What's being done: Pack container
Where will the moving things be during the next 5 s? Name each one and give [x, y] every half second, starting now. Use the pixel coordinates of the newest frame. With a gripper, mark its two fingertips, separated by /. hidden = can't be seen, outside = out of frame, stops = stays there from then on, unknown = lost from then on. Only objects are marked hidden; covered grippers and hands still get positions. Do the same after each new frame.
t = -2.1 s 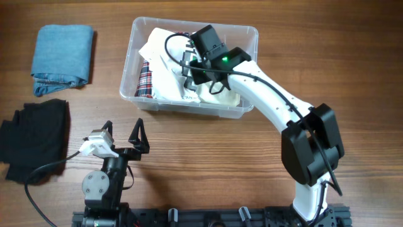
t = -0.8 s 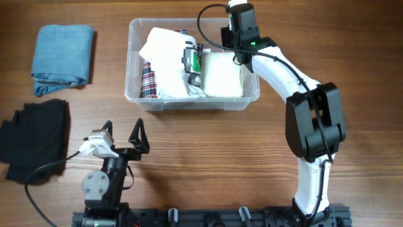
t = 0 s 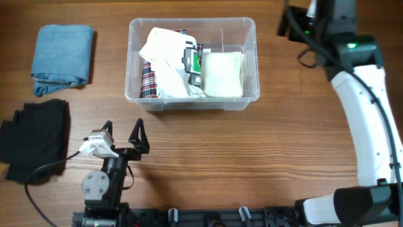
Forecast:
folded black garment: [35, 141] [35, 141] [35, 141] [35, 141] [35, 141] [35, 141] [35, 141] [33, 142] [33, 135] [47, 113] [75, 72]
robot's left gripper: [110, 122]/[139, 120] [110, 122]/[139, 120] [104, 121]/[137, 120] [110, 103]/[141, 96] [98, 101]/[131, 92] [56, 131]/[85, 111] [47, 136]/[78, 134] [31, 132]/[56, 139] [42, 140]/[42, 140] [59, 119]/[59, 119] [69, 87]/[70, 86]
robot's right gripper: [289, 17]/[326, 25] [311, 26]/[345, 40] [311, 25]/[346, 40] [377, 29]/outside [386, 33]/outside stops

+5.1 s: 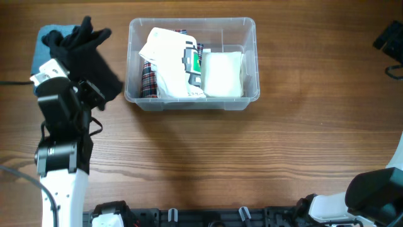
folded black garment: [82, 62] [155, 46] [215, 45] [242, 51] [232, 52] [236, 47] [228, 52] [221, 54] [223, 53] [228, 52] [229, 52]
robot's left gripper: [78, 81]/[79, 81] [132, 51]/[133, 51] [219, 45]/[220, 45] [240, 63]/[241, 64] [213, 54]/[214, 54] [220, 50]/[220, 50] [206, 46]/[206, 47] [206, 51]/[206, 51] [208, 50]/[208, 56] [208, 37]/[207, 44] [220, 34]/[218, 41]

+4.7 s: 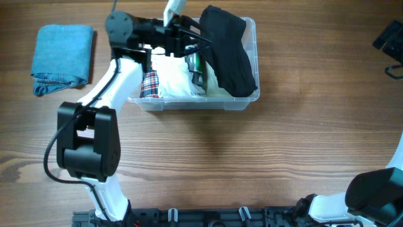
folded black garment: [229, 52] [229, 52] [229, 52] [229, 52] [224, 57] [218, 66] [224, 62] stops
robot's left gripper: [215, 38]/[213, 46] [204, 13]/[202, 1] outside [234, 0]/[265, 23] [203, 31]/[226, 52] [194, 45]/[219, 60] [219, 47]/[243, 64] [208, 40]/[237, 55] [201, 72]/[232, 83] [209, 80]/[237, 88] [214, 59]/[243, 66]

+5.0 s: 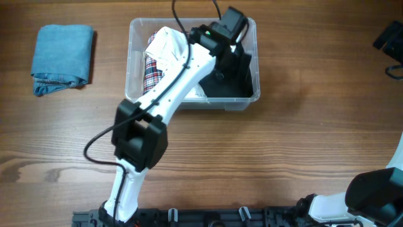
folded blue jeans: [62, 59] [62, 59] [62, 59] [62, 59] [62, 59] [62, 59] [62, 59] [52, 61] [43, 62] [60, 55] [94, 36]
robot's left gripper: [214, 59]/[243, 66] [201, 38]/[230, 42] [204, 45]/[231, 49] [151, 31]/[189, 34] [39, 46]/[77, 37] [60, 47]/[91, 50] [69, 53]/[97, 61] [50, 56]/[74, 61] [57, 69]/[58, 69] [81, 59]/[82, 59] [99, 39]/[100, 39]

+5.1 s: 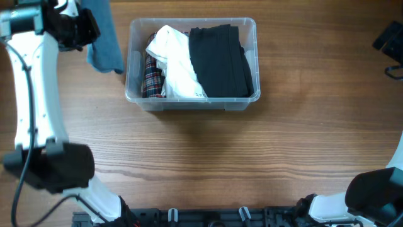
folded blue jeans: [101, 32] [176, 27] [236, 26] [241, 37] [243, 43] [229, 51] [223, 53] [217, 54] [216, 55] stops
robot's left gripper: [96, 33]/[97, 33] [159, 12]/[160, 12] [229, 23]/[229, 23] [235, 32]/[235, 31] [239, 40]/[239, 40] [217, 44]/[218, 44] [203, 52]/[205, 51] [178, 46]/[198, 39] [199, 34]/[211, 36] [199, 53]/[203, 54] [212, 54]/[217, 55]

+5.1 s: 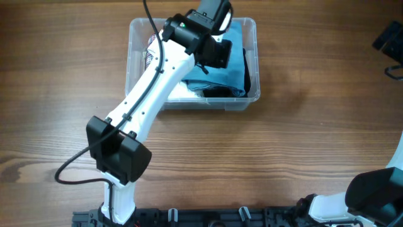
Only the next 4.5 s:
robot's left gripper: [217, 58]/[221, 59] [229, 78]/[232, 79] [218, 65]/[230, 67] [157, 70]/[197, 78] [80, 59]/[130, 57] [97, 82]/[137, 88] [102, 111]/[138, 116] [109, 118]/[140, 119] stops

